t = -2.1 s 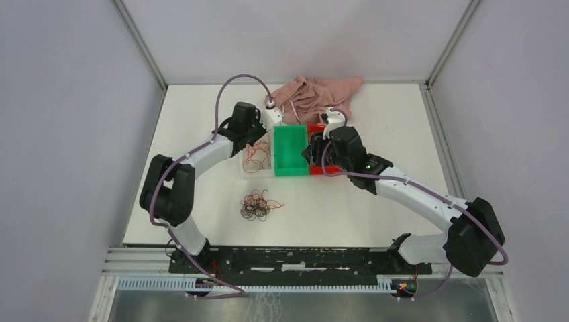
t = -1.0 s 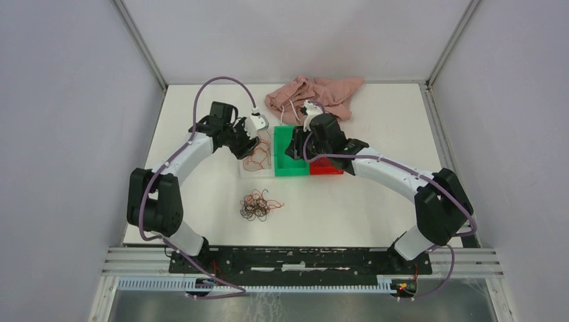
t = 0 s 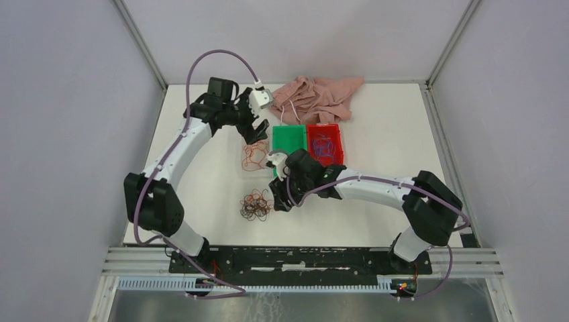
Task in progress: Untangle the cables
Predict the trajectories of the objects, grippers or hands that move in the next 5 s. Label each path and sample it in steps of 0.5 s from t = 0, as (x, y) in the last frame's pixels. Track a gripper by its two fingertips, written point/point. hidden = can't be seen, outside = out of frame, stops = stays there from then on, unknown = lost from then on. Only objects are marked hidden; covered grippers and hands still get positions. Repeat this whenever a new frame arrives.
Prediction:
orange cable: (262, 203) (262, 203) (263, 203) (262, 202) (261, 201) (259, 202) (253, 198) (252, 180) (251, 179) (251, 172) (245, 162)
black cable: (255, 206) (255, 206) (255, 206) (258, 210) (264, 216) (261, 217) (252, 215) (257, 189) (256, 198) (260, 203) (271, 206)
black cable: (255, 208) (255, 208) (255, 208) (259, 212) (266, 219) (263, 220) (254, 218) (257, 190) (259, 200) (261, 204) (270, 207)
black cable: (254, 208) (254, 208) (254, 208) (258, 212) (263, 218) (261, 219) (251, 217) (256, 190) (256, 199) (259, 203) (268, 208)
robot's left gripper: (257, 116)/(267, 137) (236, 111)/(250, 129) (228, 109)/(244, 128) (225, 120)/(240, 142) (238, 159)/(246, 184) (255, 171)/(257, 190) (260, 182)/(260, 186) (255, 167)/(255, 167) (255, 162)/(255, 162) (253, 155)/(253, 155) (250, 140)/(250, 140)
robot's right gripper: (275, 207)/(283, 198) (277, 208)/(280, 196) (276, 205)/(277, 204) (275, 194)/(275, 194) (266, 190)/(266, 190) (258, 192)/(258, 192) (256, 190)/(256, 190) (265, 189)/(270, 176) (253, 179)/(261, 163) (248, 181)/(253, 174) (260, 191)/(264, 188)

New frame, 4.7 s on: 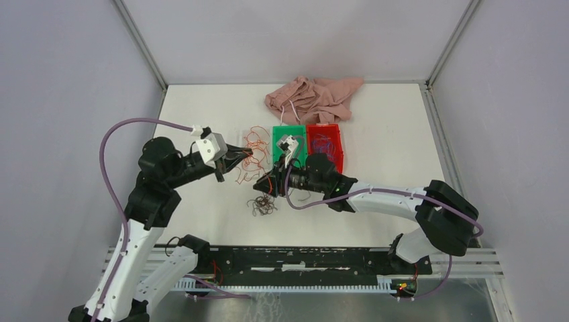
orange cable: (252, 169) (238, 156) (244, 147) (254, 142) (256, 143) (256, 147) stops
black cable: (262, 205) (278, 207) (288, 212) (290, 212) (290, 212) (290, 212) (290, 212) (290, 212) (290, 212) (286, 212) (284, 213)
black cable: (262, 205) (276, 209) (284, 213) stops
black cable: (260, 205) (274, 210) (279, 213) stops
robot's left gripper: (253, 151)/(253, 151) (246, 129)/(246, 129) (245, 120)/(245, 120) (256, 120)/(256, 120) (258, 124)/(258, 124) (242, 130)/(255, 139) (239, 134)/(252, 146) (239, 147)/(251, 166) (237, 150)/(249, 171) stops
robot's right gripper: (254, 186)/(257, 182) (264, 195)/(268, 191) (267, 198)/(276, 190) (279, 182)/(291, 174) (295, 173)/(309, 167) (298, 172)/(312, 167) (297, 173)/(310, 168) (279, 204)/(287, 197) (305, 201)/(317, 195) (306, 212)/(315, 210) (302, 209)/(309, 208)

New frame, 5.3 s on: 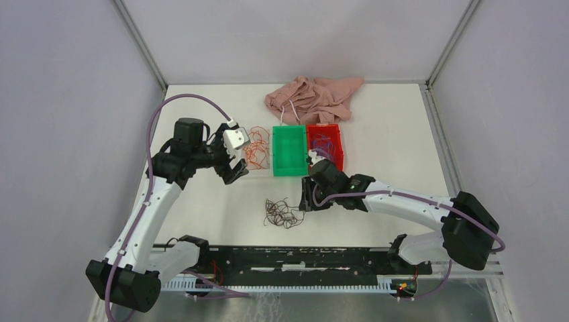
black cable: (284, 213) (284, 213) (272, 202) (269, 199) (267, 202) (268, 204) (268, 199) (265, 183) (264, 161) (251, 112) (227, 84)
black cable: (283, 214) (283, 214) (274, 211) (271, 213) (269, 216) (269, 216) (270, 216) (265, 215) (265, 214) (264, 217) (291, 224)
black cable: (278, 213) (278, 213) (272, 211) (270, 215) (269, 218) (269, 218) (269, 218) (263, 218) stops
robot's left gripper: (237, 148)/(248, 171) (237, 148)/(248, 171) (244, 148)/(253, 173) (259, 165)/(263, 191) (262, 173)/(266, 191) (263, 175)/(264, 180) (263, 174)/(263, 174) (260, 156)/(260, 156) (254, 141)/(254, 141) (240, 98)/(240, 98) (210, 53)/(210, 53)
robot's right gripper: (300, 207)/(308, 206) (300, 213)/(302, 213) (281, 185)/(281, 185) (270, 178)/(270, 178) (266, 181)/(266, 181) (267, 182)/(267, 182) (263, 185)/(267, 180) (249, 191)/(255, 185) (246, 192)/(250, 188) (249, 200)/(252, 197) (262, 207)/(266, 205)

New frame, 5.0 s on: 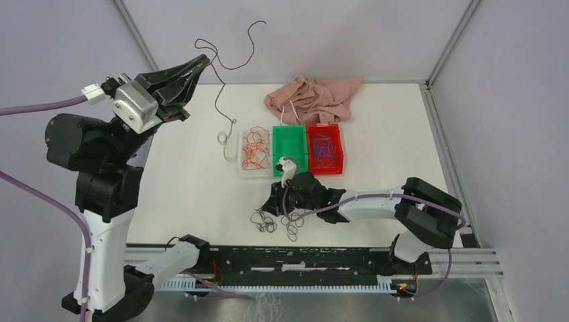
black cable: (226, 82) (254, 126) (261, 158) (263, 157) (277, 149) (291, 145) (290, 151) stops
robot's left gripper: (209, 54)/(209, 54) (242, 109)/(242, 109) (253, 131)/(253, 131) (256, 142)/(256, 142) (255, 138)/(261, 149) (240, 129)/(259, 145) (229, 124)/(251, 138) stops
robot's right gripper: (262, 208)/(267, 204) (270, 179)/(281, 166) (259, 165)/(270, 148) (253, 165)/(261, 152) (266, 148)/(266, 148) (285, 140)/(285, 140) (281, 144)/(281, 144) (279, 148)/(289, 145) (285, 141)/(291, 139) (288, 154)/(292, 153) (292, 153)/(304, 149)

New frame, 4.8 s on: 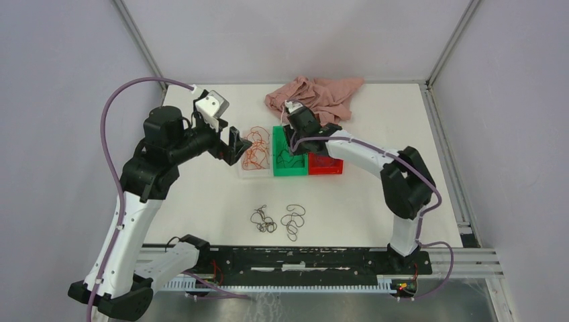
black cable: (293, 221) (293, 221) (290, 221) (289, 220) (288, 219) (286, 215) (288, 190) (290, 151) stops
robot's right gripper: (290, 150)/(299, 148) (293, 201)/(306, 192) (290, 223)/(297, 218) (289, 213)/(289, 213) (281, 215)/(291, 210) (284, 209)/(284, 209) (288, 187)/(288, 187) (290, 136)/(290, 136) (287, 142)/(296, 138) (268, 195)/(279, 184) (260, 227)/(267, 219)

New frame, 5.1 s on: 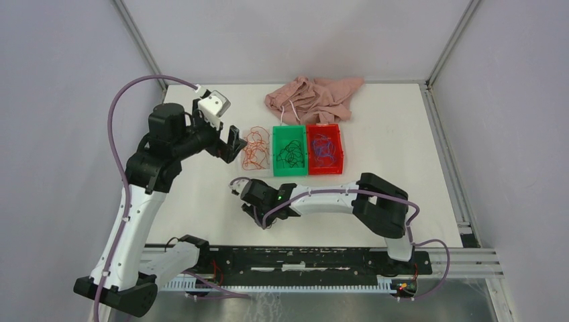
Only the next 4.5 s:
black cable: (262, 219) (261, 197) (284, 163) (291, 151) stops
robot's left gripper: (224, 124)/(247, 142) (225, 129)/(247, 146) (228, 131)/(249, 149) (224, 132)/(246, 148) (206, 125)/(230, 134) (209, 150)/(230, 155) (208, 154)/(229, 157) (204, 150)/(226, 152) stops
robot's right gripper: (259, 222)/(262, 219) (256, 202)/(256, 202) (279, 157)/(279, 157) (285, 137)/(289, 136) (291, 131)/(314, 124) (372, 148)/(398, 154) (396, 160)/(420, 170) (381, 155)/(405, 160) stops

